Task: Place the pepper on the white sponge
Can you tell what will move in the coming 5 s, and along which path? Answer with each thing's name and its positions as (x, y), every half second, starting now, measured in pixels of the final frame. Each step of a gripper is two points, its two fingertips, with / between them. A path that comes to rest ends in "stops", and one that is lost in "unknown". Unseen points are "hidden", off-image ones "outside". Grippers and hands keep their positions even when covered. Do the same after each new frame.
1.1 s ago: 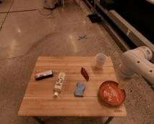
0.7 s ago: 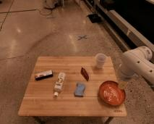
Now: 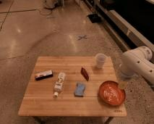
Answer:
dark red snack packet: (85, 74) (85, 74) (85, 74) (85, 74) (85, 74) (85, 74) (85, 74) (85, 74) (85, 74) (87, 74) (89, 72)
robot's right gripper: (117, 89)/(114, 75) (117, 89)/(114, 75) (117, 88)/(114, 74) (108, 78)/(105, 65) (95, 69)/(94, 58) (84, 65)/(86, 55) (79, 68)/(82, 59) (76, 72)/(80, 64) (76, 74)/(81, 67) (79, 76)/(85, 71) (83, 75)/(87, 72)

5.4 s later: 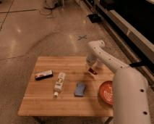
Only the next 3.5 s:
dark red snack packet: (91, 70) (87, 69) (82, 71) (79, 79) (77, 83) (77, 85) (77, 88) (77, 88)
robot's right gripper: (86, 69)/(87, 68) (83, 67)/(84, 67) (77, 71)/(77, 70) (73, 79)/(73, 78) (70, 84)/(71, 81) (69, 92)/(71, 81) (70, 94)/(74, 82) (74, 92)/(80, 81)

